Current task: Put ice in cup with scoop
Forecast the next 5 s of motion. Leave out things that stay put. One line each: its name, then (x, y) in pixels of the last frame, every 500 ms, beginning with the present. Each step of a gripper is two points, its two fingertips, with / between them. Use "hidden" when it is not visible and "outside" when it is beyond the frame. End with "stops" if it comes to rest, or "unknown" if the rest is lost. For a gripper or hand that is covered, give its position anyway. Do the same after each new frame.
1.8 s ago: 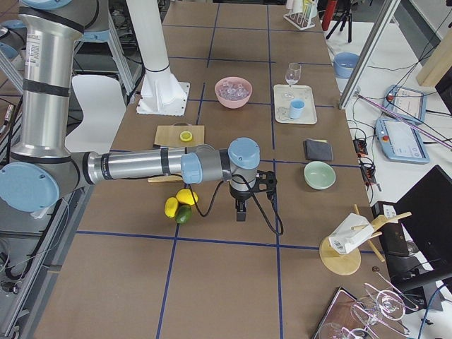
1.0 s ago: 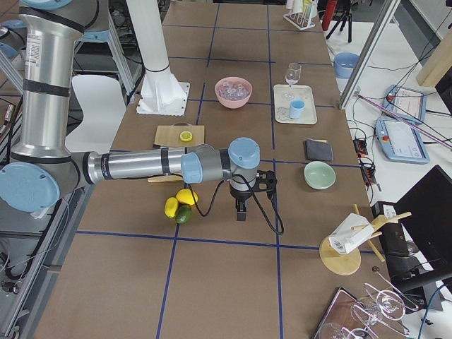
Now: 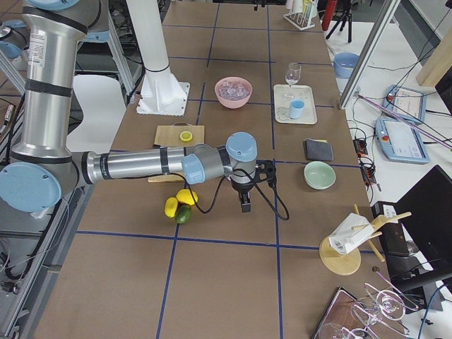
metal scoop: hidden hidden (238, 174) (238, 174) (238, 174) (238, 174) (238, 174) (238, 174) (238, 174) (238, 172) (238, 163)
robot's left gripper: (262, 8)/(255, 11) (256, 33)/(244, 33) (252, 57)/(238, 57) (243, 76)/(228, 74) (239, 82)/(224, 80) stops
robot's right gripper: (241, 187)/(245, 209) (241, 184)/(245, 206) (239, 178)/(244, 200) (234, 172)/(239, 192) (227, 166)/(230, 186) (224, 161)/(225, 179) (220, 159)/(219, 176) (218, 162)/(216, 178) (217, 166)/(215, 181) (217, 172)/(216, 177) (217, 165)/(217, 168)

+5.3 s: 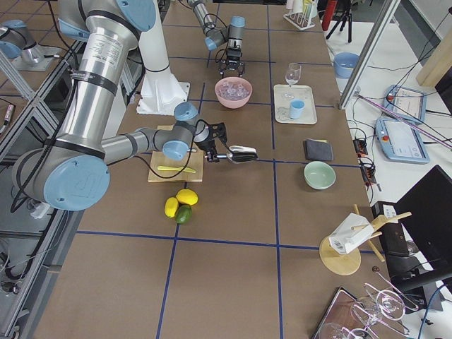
metal scoop: (239, 155) (237, 132) (236, 109) (233, 95) (229, 91) (226, 89) (225, 90) (223, 91) stops
robot's right gripper: (217, 158)/(218, 162) (216, 140)/(218, 143) (217, 121)/(219, 123) (220, 96)/(222, 98) (215, 90)/(218, 92) (213, 89)/(216, 90) (212, 89)/(215, 90) (212, 90)/(216, 91) (212, 91)/(216, 92) (213, 93)/(217, 93) (215, 95)/(219, 96)

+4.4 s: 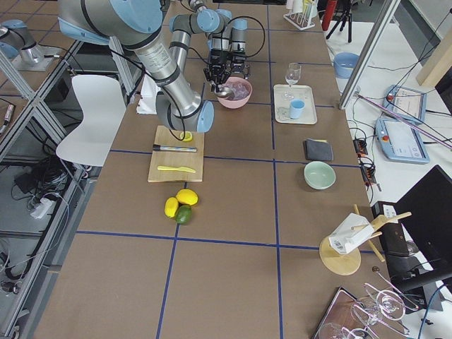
metal scoop: (225, 93) (226, 93) (227, 94) (229, 94) (229, 95) (230, 96) (231, 96) (233, 95) (233, 95) stops
robot's right gripper: (213, 92)/(217, 93) (215, 95)/(218, 95) (215, 97)/(219, 98) (217, 101)/(220, 101) (217, 105)/(221, 106) stops

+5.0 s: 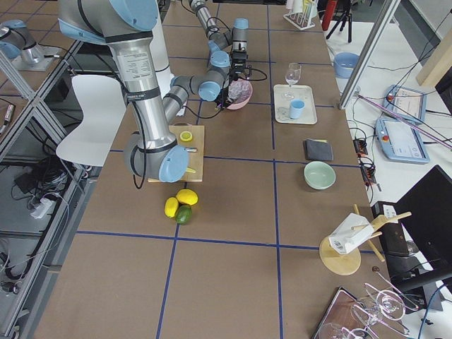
metal scoop: (235, 93) (235, 91) (234, 90) (237, 89) (243, 88) (254, 91) (267, 95) (278, 97) (283, 98) (286, 99) (287, 99)
robot's left gripper: (246, 85)/(231, 84) (246, 85)/(231, 84) (246, 85)/(231, 84) (247, 84)/(232, 84) (249, 82)/(234, 82) (248, 74)/(234, 74) (247, 69)/(233, 69) stops
robot's right gripper: (219, 107)/(222, 109) (219, 107)/(222, 108) (217, 104)/(221, 106) (217, 101)/(221, 103) (226, 101)/(229, 104) (236, 103)/(239, 105) (248, 103)/(250, 106) (259, 104)/(260, 106) (262, 103)/(263, 106) (265, 106)/(267, 109) (269, 103)/(272, 105)

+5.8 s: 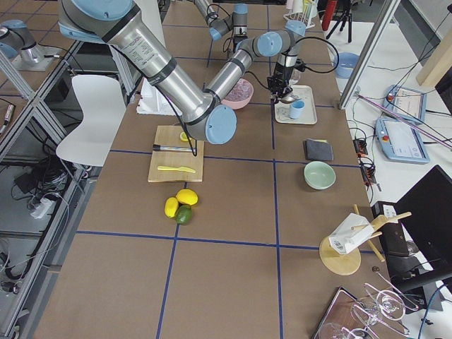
metal scoop: (288, 98) (288, 99) (288, 99) (284, 109) (277, 128) (269, 146) (254, 160) (247, 162) (241, 164) (240, 165) (239, 167)
robot's right gripper: (272, 101)/(275, 103) (274, 101)/(277, 103) (274, 101)/(277, 103) (267, 106)/(270, 109) (256, 119)/(257, 122) (244, 148)/(244, 152) (230, 161)/(230, 164) (222, 162)/(221, 166) (219, 164)/(218, 168) (217, 166)/(217, 169) (218, 162)/(216, 173)

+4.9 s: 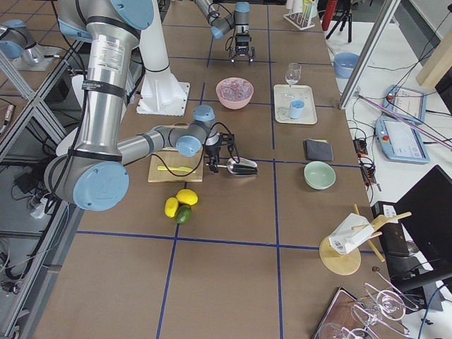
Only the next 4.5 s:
robot's left gripper: (250, 67)/(235, 67) (251, 65)/(237, 66) (257, 54)/(244, 56) (266, 26)/(253, 31) (273, 9)/(261, 15) (277, 1)/(265, 8) (273, 2)/(263, 9) outside/(261, 1) outside outside
robot's right gripper: (217, 164)/(217, 171) (218, 156)/(217, 171) (222, 151)/(220, 167) (230, 159)/(229, 176) (233, 177)/(235, 196) (234, 180)/(236, 200) (234, 184)/(236, 203) (233, 190)/(236, 210) (233, 193)/(236, 215) (235, 195)/(238, 217)

